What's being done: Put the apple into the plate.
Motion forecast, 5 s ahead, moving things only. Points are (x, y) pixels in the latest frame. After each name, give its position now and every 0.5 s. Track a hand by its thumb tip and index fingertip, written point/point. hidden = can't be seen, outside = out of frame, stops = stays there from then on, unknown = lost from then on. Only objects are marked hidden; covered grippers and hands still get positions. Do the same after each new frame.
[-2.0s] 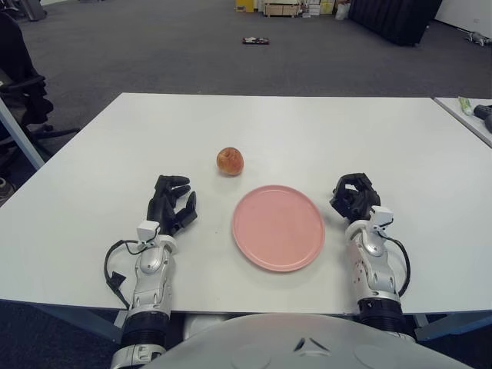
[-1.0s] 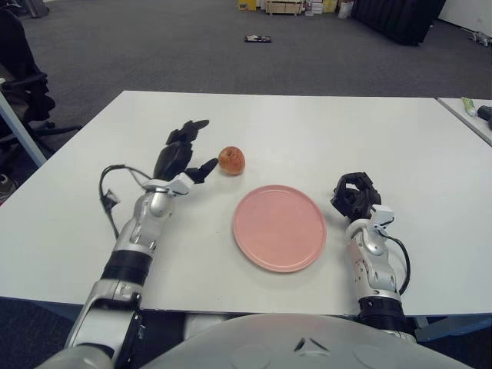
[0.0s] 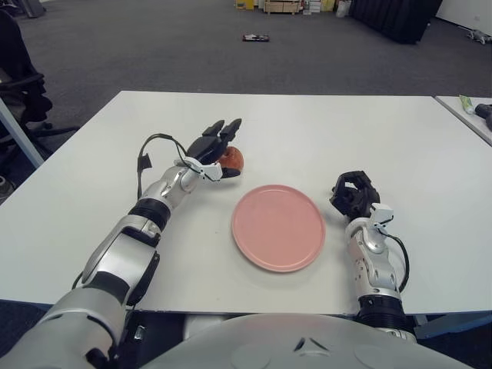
red-yellow apple: (231, 161) (231, 161) (230, 160) (229, 159) (228, 161) (228, 163) (228, 165) (228, 165) (228, 165) (227, 167) (238, 146)
left robot hand: (240, 172)/(241, 119) (235, 184)/(244, 134) (231, 181)/(243, 136) (228, 176)/(235, 140) (226, 175)/(232, 146) (224, 176)/(233, 149) (223, 178)/(236, 152) (223, 179)/(237, 152) (222, 180)/(237, 153) (221, 181)/(236, 155) (230, 159)/(248, 131)

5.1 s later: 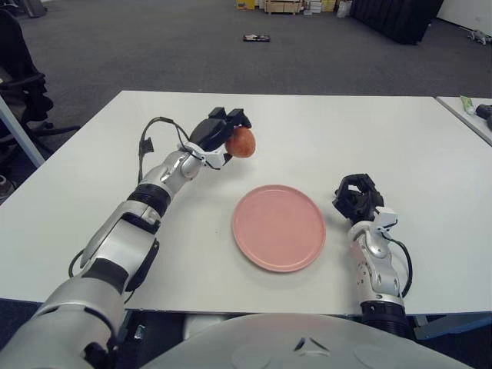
red-yellow apple: (240, 142) (255, 145) (274, 182) (298, 228) (291, 242) (287, 223) (283, 204) (282, 190) (294, 198) (305, 206) (295, 197)
left robot hand: (231, 155)/(251, 127) (241, 155)/(264, 128) (258, 173)/(280, 164) (264, 198)/(283, 199) (263, 207)/(277, 213) (263, 207)/(276, 214) (263, 208)/(276, 214) (262, 207)/(274, 212) (255, 198)/(268, 198) (249, 190)/(261, 184) (231, 187)/(237, 177)

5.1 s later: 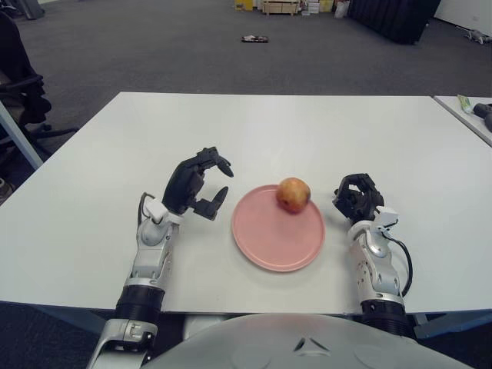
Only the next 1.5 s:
left robot hand: (228, 187)/(232, 176) (217, 205)/(220, 191) (210, 203)/(211, 191) (206, 195)/(203, 183)

